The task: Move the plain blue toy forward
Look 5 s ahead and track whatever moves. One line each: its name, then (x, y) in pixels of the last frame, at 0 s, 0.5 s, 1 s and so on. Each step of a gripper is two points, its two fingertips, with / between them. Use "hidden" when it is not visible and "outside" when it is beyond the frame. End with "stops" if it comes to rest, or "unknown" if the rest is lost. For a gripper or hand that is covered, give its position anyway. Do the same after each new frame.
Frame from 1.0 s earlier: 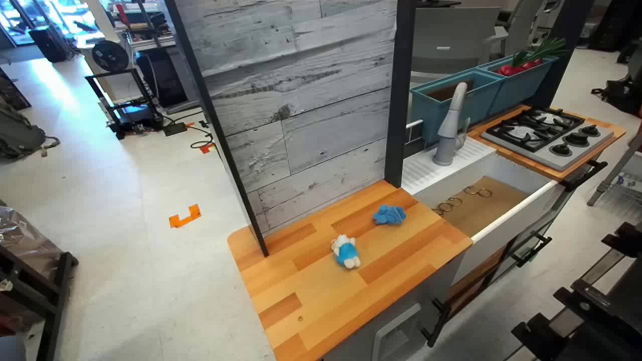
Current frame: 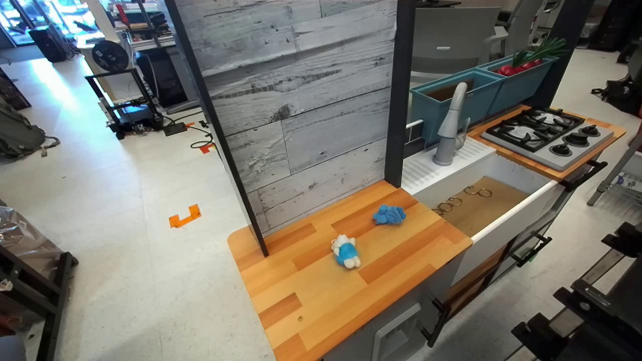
gripper: outside outside outside outside (516, 101)/(484, 138) (449, 149)/(418, 179) (427, 171)/(397, 196) (416, 185)/(388, 207) (404, 204)/(382, 223) (391, 217)/(384, 224) (384, 215)/(382, 217)

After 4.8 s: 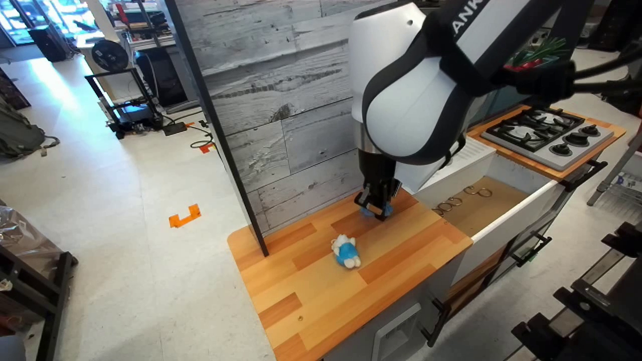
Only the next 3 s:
plain blue plush toy: (376, 210) (407, 222) (439, 235) (461, 240) (463, 238) (459, 235) (457, 233)
gripper: (382, 215)/(381, 216) (401, 226)/(400, 227) (442, 244)/(441, 245) (469, 247)/(467, 248) (471, 245)/(470, 247) (459, 229)/(446, 248) (448, 215)/(429, 249)

